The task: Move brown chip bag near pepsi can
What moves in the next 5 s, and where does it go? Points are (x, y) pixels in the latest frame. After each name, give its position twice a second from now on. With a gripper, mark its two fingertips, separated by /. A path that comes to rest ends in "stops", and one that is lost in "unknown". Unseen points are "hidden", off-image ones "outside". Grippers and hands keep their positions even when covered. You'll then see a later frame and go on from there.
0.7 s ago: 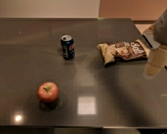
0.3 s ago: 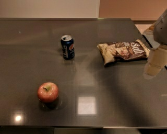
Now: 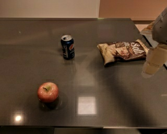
brown chip bag: (125, 52) (125, 52) (125, 52) (125, 52) (125, 52) (125, 52) (125, 51) (124, 49) (120, 48) (113, 49) (104, 51)
robot gripper: (146, 76)/(141, 33) (137, 73)/(132, 34) (129, 71)/(124, 35) (123, 68)/(119, 35) (121, 64)/(116, 33) (122, 62)/(117, 36) (122, 59)/(117, 43) (119, 55)/(116, 44) (113, 53)/(110, 45) (105, 52)/(102, 45) (95, 51)/(93, 45)

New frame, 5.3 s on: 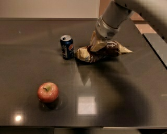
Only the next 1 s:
brown chip bag: (103, 52) (106, 51) (105, 51)
robot gripper: (93, 51)/(91, 46) (97, 51)/(95, 45) (97, 52)/(94, 46)

